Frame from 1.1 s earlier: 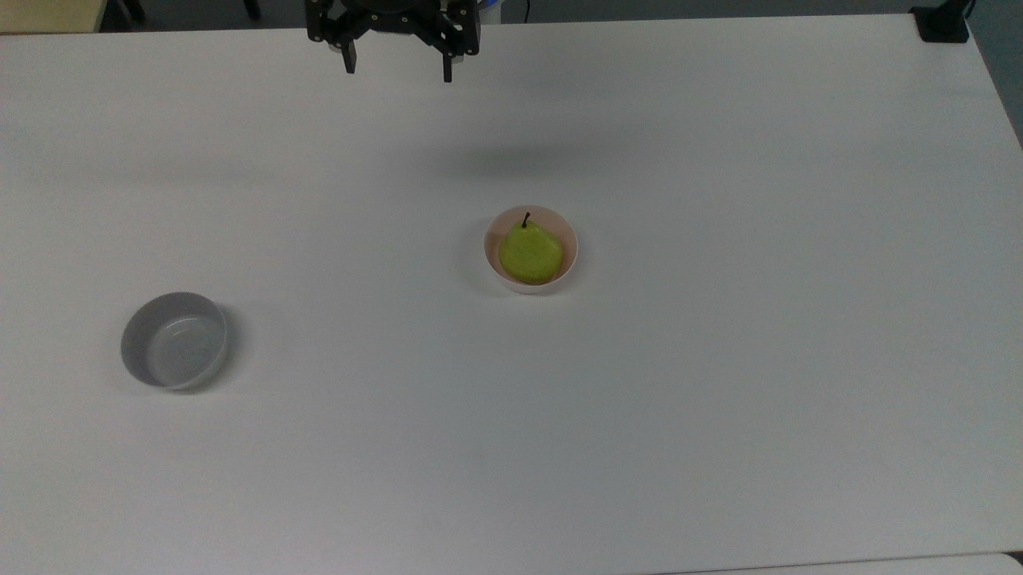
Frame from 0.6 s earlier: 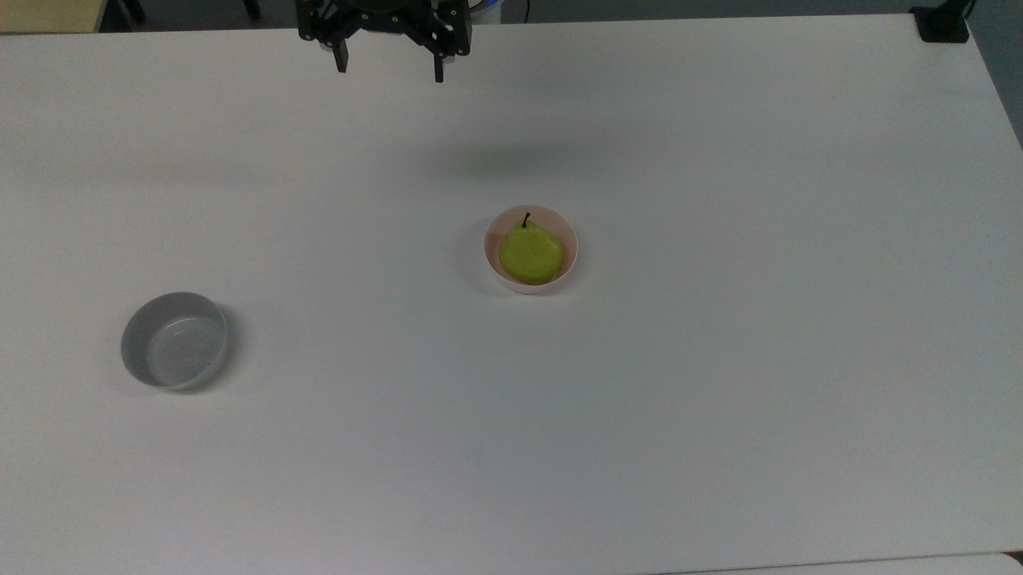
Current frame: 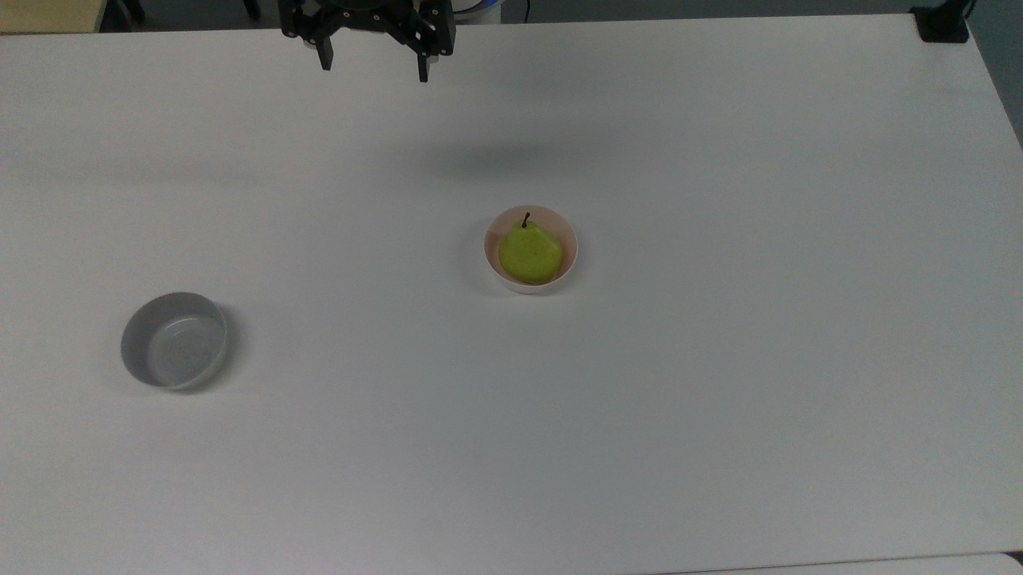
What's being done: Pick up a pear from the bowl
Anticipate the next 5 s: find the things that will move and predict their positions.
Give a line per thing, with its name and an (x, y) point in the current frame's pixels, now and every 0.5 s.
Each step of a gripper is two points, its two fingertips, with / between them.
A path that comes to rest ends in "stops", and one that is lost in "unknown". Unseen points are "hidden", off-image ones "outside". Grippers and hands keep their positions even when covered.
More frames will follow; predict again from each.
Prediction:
green pear: (531, 252) (531, 252) (531, 252) (531, 252) (531, 252) (531, 252) (527, 252) (526, 252) (532, 230) (529, 194) (459, 185)
black two-finger gripper: (326, 69)/(424, 81) (381, 78)/(478, 83) (444, 122)/(537, 120) (470, 182)/(555, 176) (485, 233)/(561, 223) (494, 252)/(563, 243) (496, 257)/(558, 248) (497, 257)/(555, 249) (501, 233)/(565, 225) (496, 196)/(565, 189) (423, 185)/(497, 181)

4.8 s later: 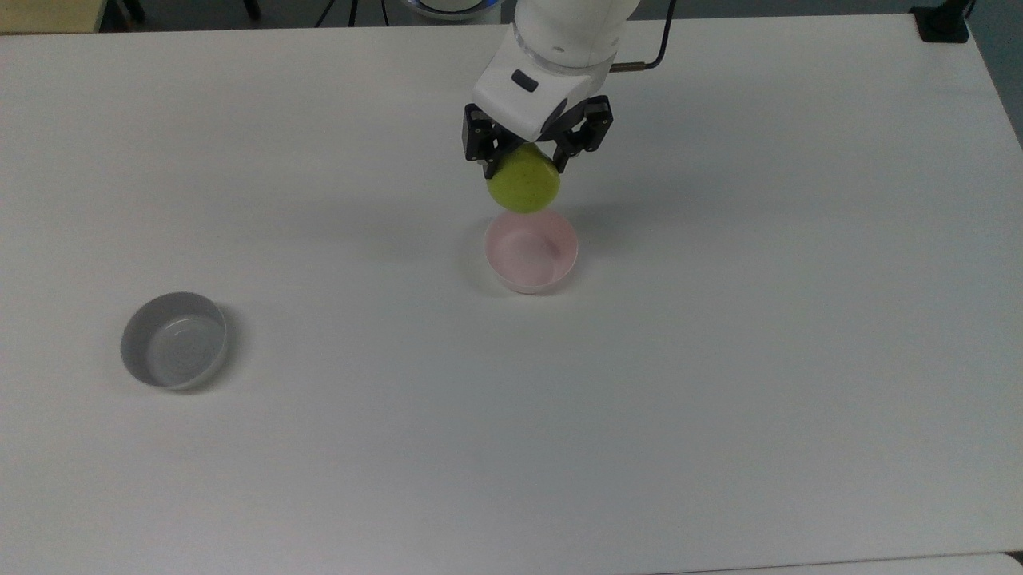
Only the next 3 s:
green pear: (523, 176) (388, 196) (375, 231) (369, 255) stops
black two-finger gripper: (488, 177)/(559, 171) (351, 194)/(426, 193) (341, 229)/(409, 229) (338, 252)/(401, 253) (335, 256)/(406, 257) (315, 213)/(403, 215) (369, 121)/(467, 131)

